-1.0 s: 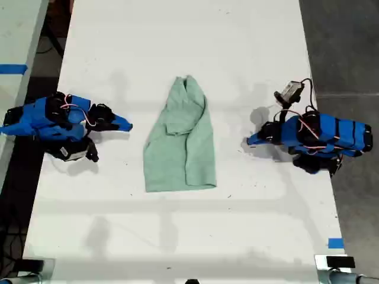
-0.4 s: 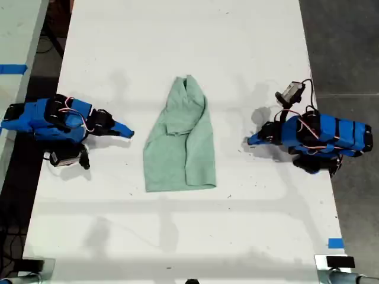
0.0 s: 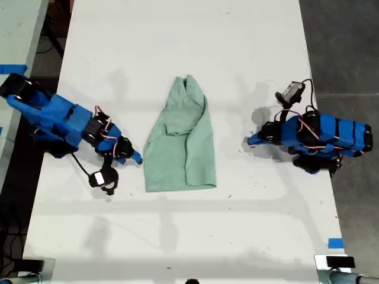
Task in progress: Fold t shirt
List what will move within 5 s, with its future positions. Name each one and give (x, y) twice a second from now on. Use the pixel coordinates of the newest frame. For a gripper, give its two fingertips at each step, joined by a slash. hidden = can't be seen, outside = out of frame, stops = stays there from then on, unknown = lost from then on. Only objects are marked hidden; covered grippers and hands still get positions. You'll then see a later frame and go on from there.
green t-shirt: (182, 144) (182, 144) (181, 143) (179, 142) (177, 141) (183, 144) (188, 147) stops
robot's left gripper: (128, 163)/(137, 163) (138, 169)/(149, 170) (145, 166)/(146, 166) (131, 159)/(131, 159) (152, 161)/(152, 161) (177, 167)/(177, 167) (193, 167)/(200, 170) (177, 153)/(178, 153) (133, 127)/(133, 127) stops

